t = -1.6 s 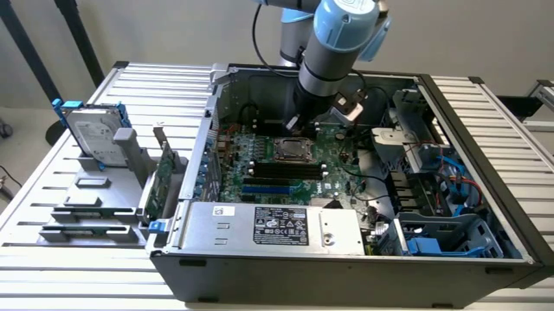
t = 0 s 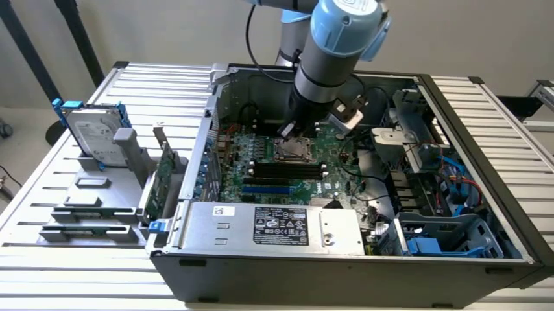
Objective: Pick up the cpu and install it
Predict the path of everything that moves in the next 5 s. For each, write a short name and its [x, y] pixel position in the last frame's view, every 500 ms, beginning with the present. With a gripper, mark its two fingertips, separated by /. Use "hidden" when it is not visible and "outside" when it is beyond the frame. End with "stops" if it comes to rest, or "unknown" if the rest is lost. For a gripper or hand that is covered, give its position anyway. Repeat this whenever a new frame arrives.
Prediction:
gripper: [297, 140]/[297, 140] [293, 143]/[293, 143] [290, 144]/[291, 144] [289, 144]/[289, 144] [288, 144]/[288, 144] [286, 145]/[286, 145] [285, 147]/[285, 147] [283, 147]/[283, 147] [281, 149]/[281, 149] stops

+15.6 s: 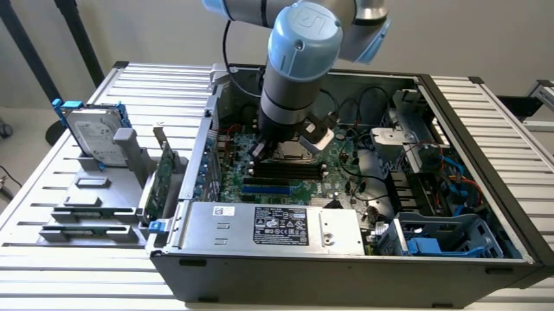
gripper: [271, 157]/[272, 156] [272, 153]/[272, 153] [271, 149]/[271, 149] [271, 146]/[271, 146] [269, 144]/[270, 143] [268, 141]/[269, 141] [268, 139]/[268, 139] [267, 137]/[267, 137] stops

